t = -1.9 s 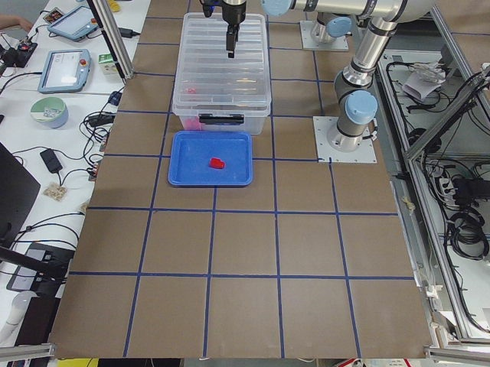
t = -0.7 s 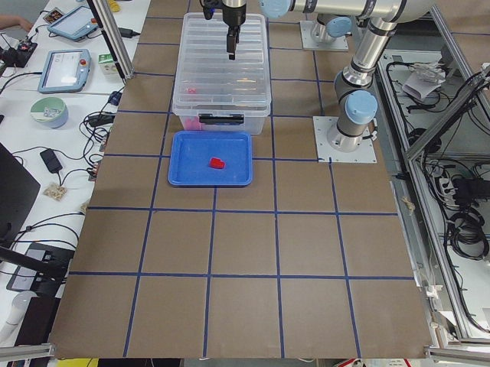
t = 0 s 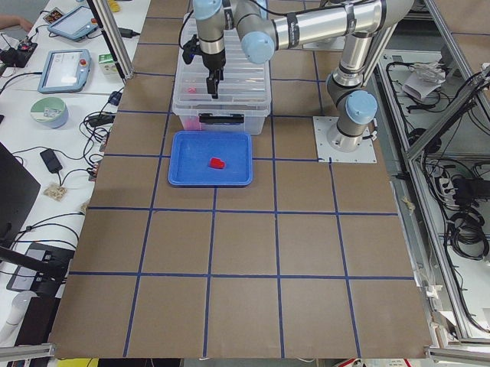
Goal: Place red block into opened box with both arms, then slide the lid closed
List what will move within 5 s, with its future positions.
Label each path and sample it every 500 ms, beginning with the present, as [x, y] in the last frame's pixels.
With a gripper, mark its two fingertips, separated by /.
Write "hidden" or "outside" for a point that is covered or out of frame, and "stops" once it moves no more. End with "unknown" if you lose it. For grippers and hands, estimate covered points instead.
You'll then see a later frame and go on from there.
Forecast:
red block: [217, 163] [217, 163] [217, 163] [217, 163] [217, 163] [217, 160] [218, 133] [218, 106] [221, 87] [228, 100] hidden
clear ribbed box lid: [223, 60] [223, 49] [224, 39] [224, 37] [224, 34] stops
left gripper: [215, 99]/[213, 92] [210, 127]/[208, 119] [205, 155]/[202, 147] [208, 160]/[205, 153] [211, 165]/[209, 159] [214, 167]/[212, 161] [214, 139]/[213, 133] [215, 111]/[213, 106] [217, 91]/[215, 86] [225, 105]/[224, 100] [229, 108]/[227, 103]
right gripper: [224, 17]/[224, 14] [224, 10]/[224, 7] [223, 4]/[223, 1] outside outside outside outside outside outside outside outside

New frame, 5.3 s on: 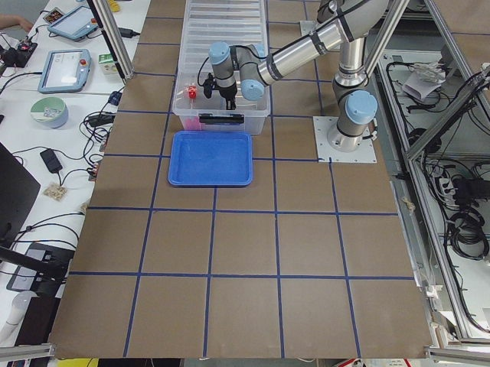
clear ribbed box lid: [224, 32] [224, 32] [224, 32] [224, 32] [224, 32] [224, 32] [224, 36] [224, 43] [223, 55] [223, 57] [223, 59]
left gripper: [231, 111]/[230, 106] [228, 98]/[226, 92] [224, 84]/[222, 78] [225, 74]/[223, 68] [227, 66]/[226, 60] stops

